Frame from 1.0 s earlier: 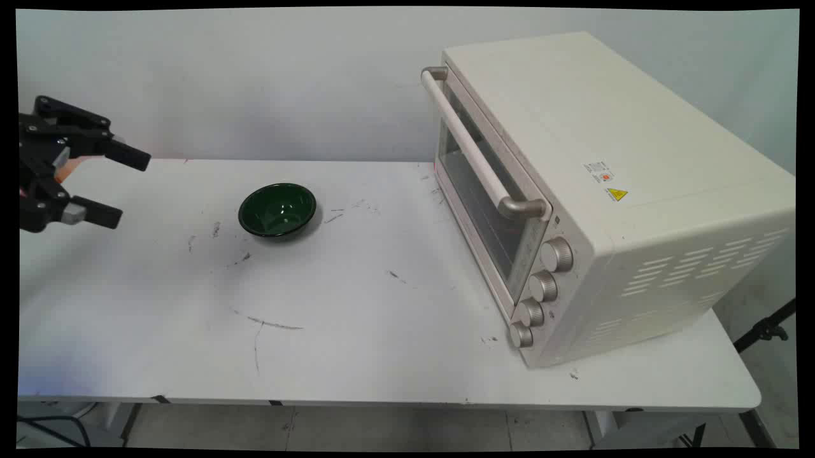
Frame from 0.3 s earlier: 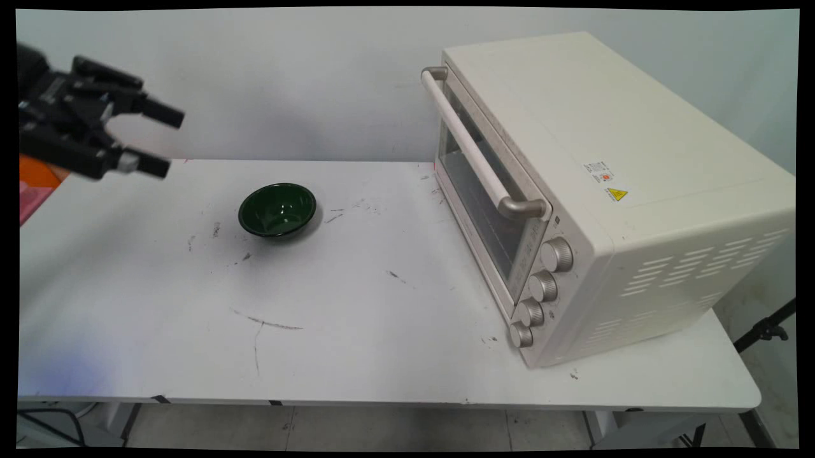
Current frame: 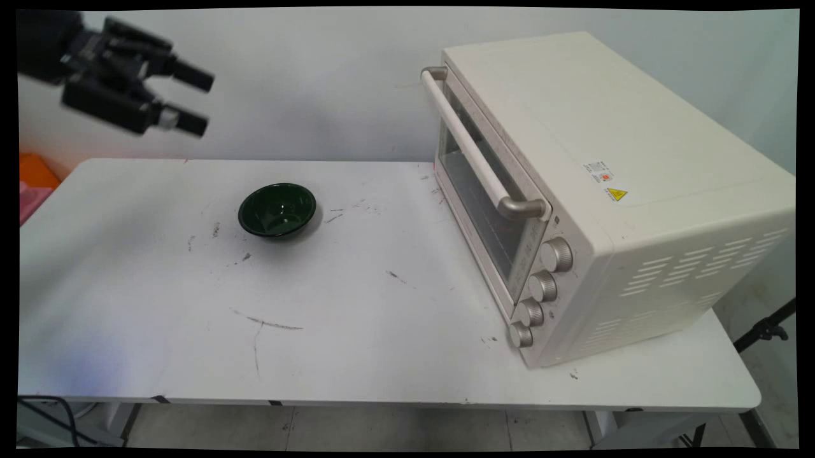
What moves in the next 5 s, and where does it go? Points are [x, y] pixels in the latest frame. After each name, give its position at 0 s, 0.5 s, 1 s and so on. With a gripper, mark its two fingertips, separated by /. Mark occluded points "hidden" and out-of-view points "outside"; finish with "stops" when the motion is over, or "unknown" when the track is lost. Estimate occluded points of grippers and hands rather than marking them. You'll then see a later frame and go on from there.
toaster oven door with handle: [481, 183] [481, 183] [481, 183] [481, 183] [481, 183] [481, 183] [481, 183] [481, 183] [478, 185] [470, 188] [459, 193]
black robot gripper: [205, 127]/[211, 83] [293, 74]/[285, 37] [364, 68]/[351, 37] [426, 85]/[414, 59] [464, 107]/[451, 86] [473, 122]/[462, 104] [474, 126]/[466, 112] [478, 132]/[470, 120] [475, 143]/[468, 132] [463, 156]/[457, 145] [445, 167]/[440, 157]

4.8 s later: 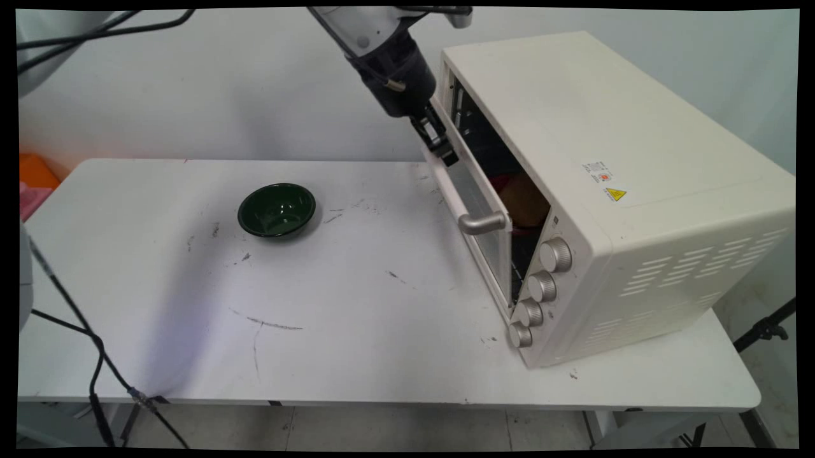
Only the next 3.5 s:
toaster oven door with handle: [463, 191] [453, 196] [441, 201] [429, 206] [418, 214] [412, 220] [409, 223] [406, 225]
black robot gripper: [452, 163]/[447, 153] [435, 174]/[430, 163] [414, 181]/[410, 172] [392, 189]/[389, 181] [377, 204]/[373, 196] [370, 214]/[367, 207] [368, 220]/[365, 212] [364, 224]/[362, 216]

